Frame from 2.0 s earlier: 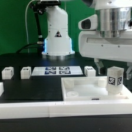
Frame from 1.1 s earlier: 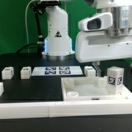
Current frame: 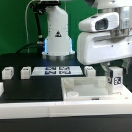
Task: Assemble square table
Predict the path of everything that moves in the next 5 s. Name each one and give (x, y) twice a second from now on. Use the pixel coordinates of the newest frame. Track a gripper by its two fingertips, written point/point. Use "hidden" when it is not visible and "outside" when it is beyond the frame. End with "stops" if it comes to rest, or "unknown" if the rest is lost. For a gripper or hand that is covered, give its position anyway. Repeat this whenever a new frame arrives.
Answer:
gripper: (112, 77)/(121, 74) (110, 76)/(122, 75) (109, 76)/(120, 77) (109, 76)/(118, 78) (106, 75)/(122, 79) (103, 75)/(128, 77) (101, 77)/(126, 76) (102, 79)/(124, 75) (103, 79)/(124, 75) (109, 78)/(119, 76) (109, 77)/(120, 77)

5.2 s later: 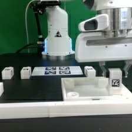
gripper: (110, 77)/(121, 77) (109, 77)/(120, 78) (111, 76)/(120, 78) (109, 76)/(123, 79) (107, 76)/(131, 78) (105, 77)/(131, 77) (106, 78)/(129, 76) (111, 78)/(123, 76) (111, 78)/(122, 77) (110, 77)/(122, 77) (111, 76)/(121, 78)

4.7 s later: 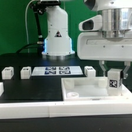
white tagged table leg: (115, 82) (115, 82) (115, 83) (116, 83) (116, 83) (116, 83) (116, 83) (115, 83) (111, 83) (108, 83) (107, 83)
white square tabletop: (93, 91) (93, 91) (93, 91) (93, 91) (93, 91) (93, 91) (93, 91) (93, 91) (89, 90) (86, 90) (86, 90)
gripper: (110, 77)/(121, 78) (112, 76)/(121, 78) (113, 76)/(119, 78) (110, 75)/(125, 80) (104, 76)/(129, 78) (104, 78)/(130, 77) (106, 78)/(126, 77) (110, 78)/(121, 77) (107, 77)/(119, 78) (102, 77)/(115, 78) (96, 67)/(121, 67)

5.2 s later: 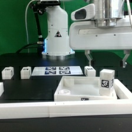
gripper: (95, 66)/(120, 67) (90, 69)/(115, 68) (86, 67)/(110, 66) (83, 65)/(104, 63) (87, 63)/(106, 61) (85, 64)/(104, 63) (82, 65)/(100, 64) (79, 66)/(96, 64) (82, 65)/(99, 64) (82, 66)/(99, 65) (81, 68)/(98, 68)

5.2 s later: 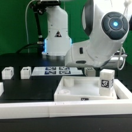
white tagged table leg: (90, 72) (90, 72) (89, 72) (86, 66) (82, 58) (80, 59) (78, 57) (76, 54) (74, 52) (68, 59) (65, 60)
gripper: (81, 69)/(97, 69) (81, 72)/(97, 71) (85, 72)/(92, 72) (84, 72)/(92, 72) (77, 57)/(85, 56) (76, 59)/(84, 58) (71, 53)/(79, 53) (70, 55)/(79, 55) (69, 49)/(79, 48) (62, 56)/(71, 57) (59, 57)/(69, 57)

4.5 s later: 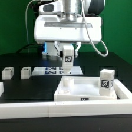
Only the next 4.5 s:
white tagged table leg: (68, 59) (65, 60) (71, 65) (74, 67) (62, 67) (59, 66) (62, 70) (63, 73) (63, 76) (63, 79)
gripper: (62, 56)/(71, 57) (59, 57)/(69, 57) (67, 63)/(77, 63) (69, 64)/(79, 64) (55, 64)/(66, 64) (53, 64)/(64, 63) (56, 68)/(67, 67) (57, 70)/(68, 70) (57, 73)/(68, 73) (57, 76)/(68, 76)

